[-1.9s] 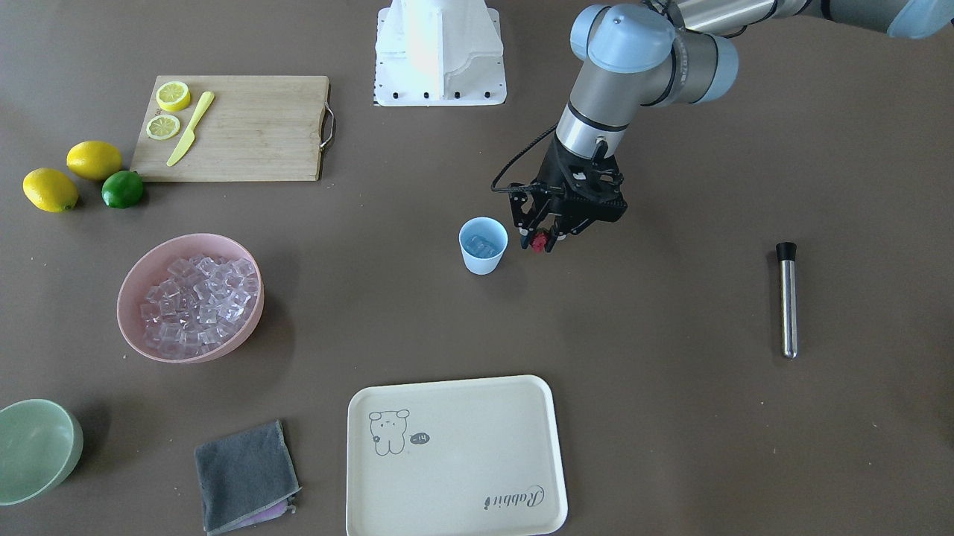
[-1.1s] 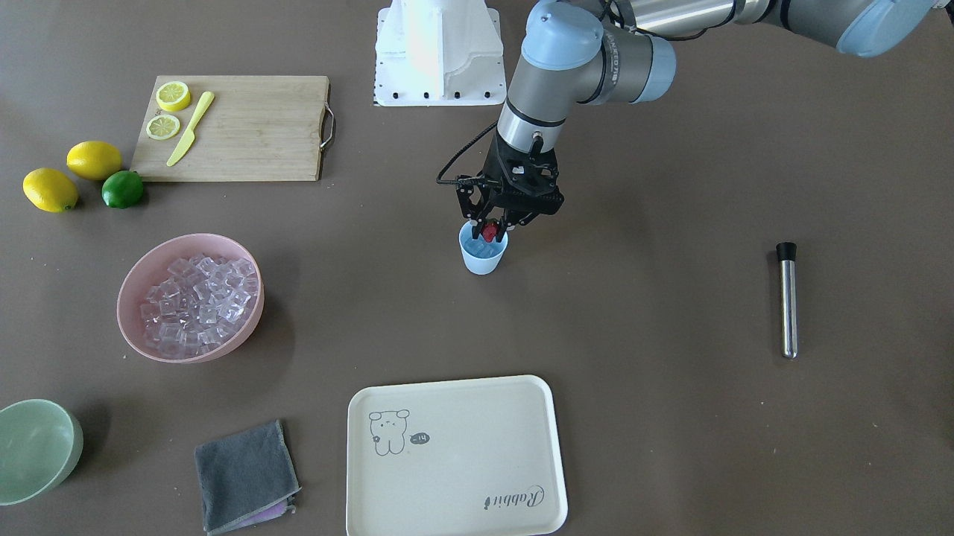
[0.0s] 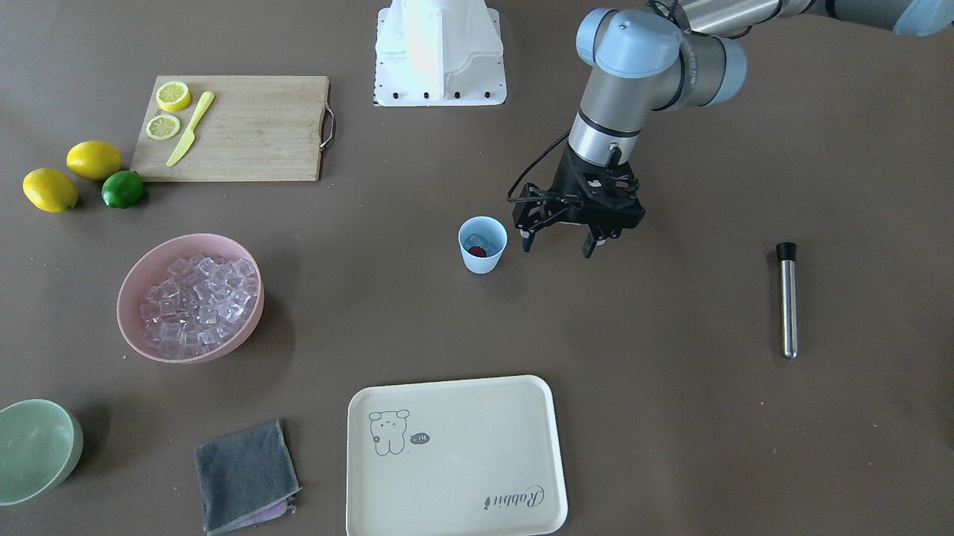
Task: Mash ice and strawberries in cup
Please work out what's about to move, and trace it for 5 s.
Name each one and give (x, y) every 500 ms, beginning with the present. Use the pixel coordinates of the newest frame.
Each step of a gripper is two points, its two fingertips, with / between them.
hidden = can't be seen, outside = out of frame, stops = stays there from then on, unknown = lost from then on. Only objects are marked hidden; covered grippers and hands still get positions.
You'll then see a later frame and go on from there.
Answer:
steel muddler with black tip: (787, 299) (787, 299) (787, 299) (787, 299) (787, 299) (787, 299) (787, 299) (790, 300) (793, 301) (797, 302) (727, 300)
robot's left gripper: (580, 253)/(524, 247) (730, 283)/(671, 276) (874, 338)/(809, 331) (873, 357)/(812, 347) (828, 346)/(773, 334) (814, 333)/(761, 319) (811, 328)/(759, 314) (808, 323)/(763, 311) (798, 319)/(773, 312) (799, 319)/(784, 315) (785, 350)/(768, 348)
robot's right gripper: outside outside outside outside (5, 341)/outside (3, 345)/outside (8, 346)/outside (21, 344)/outside (23, 341)/outside stops

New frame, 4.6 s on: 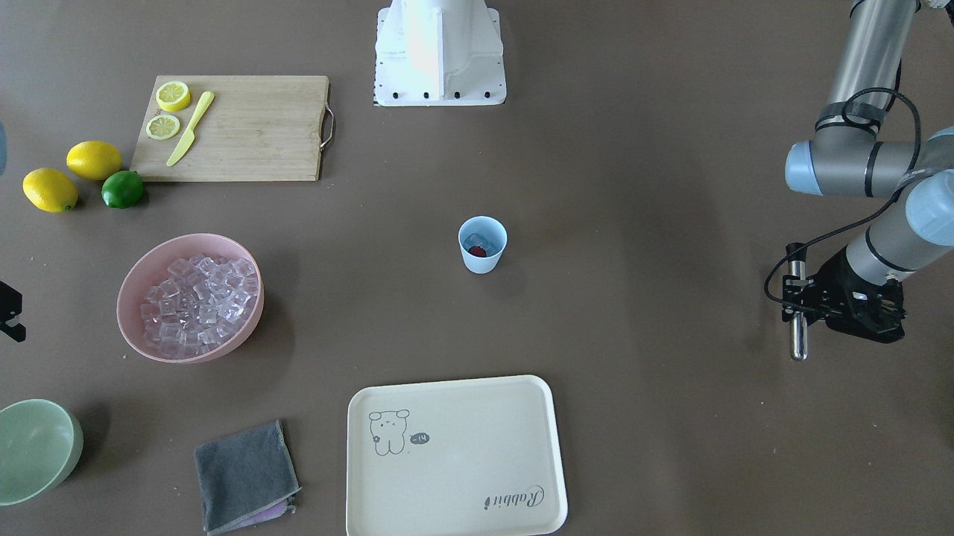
steel muddler with black tip: (797, 302) (716, 299) (634, 296) (574, 285) (543, 263) (518, 244) (497, 227) (489, 224) (486, 228) (483, 232) (483, 244)
robot's left gripper: (801, 320)/(785, 316) (780, 356)/(763, 354) (677, 347)/(657, 346) (585, 291)/(565, 289) (553, 274)/(532, 271) (533, 263)/(513, 260) (501, 238)/(482, 234) (503, 238)/(484, 234) (501, 244)/(483, 241) (496, 245)/(477, 242) (498, 261)/(478, 257)
robot's right gripper: (21, 337)/outside (27, 334)/outside (45, 328)/outside (32, 331)/outside outside outside outside outside stops

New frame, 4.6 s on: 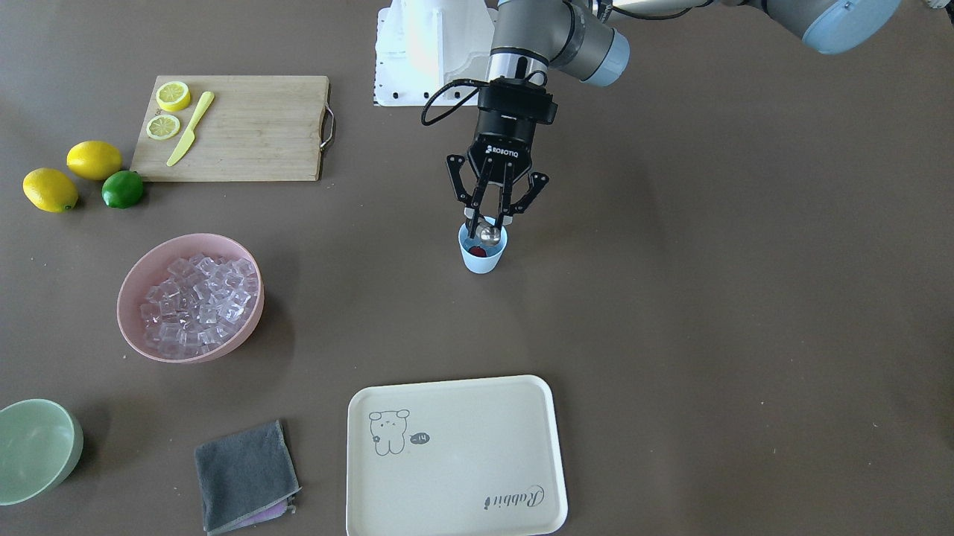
steel muddler with black tip: (483, 232) (484, 246) (484, 260) (501, 272) (525, 283) (623, 289) (722, 295) (760, 288) (773, 277) (781, 271) (781, 271)
robot's left gripper: (494, 244)/(475, 240) (497, 266)/(478, 262) (489, 273)/(470, 269) (494, 273)/(476, 269) (529, 291)/(509, 286) (677, 334)/(658, 330) (749, 321)/(732, 318) (789, 286)/(773, 284) (803, 276)/(788, 274) (808, 283)/(781, 279) (925, 281)/(868, 273)

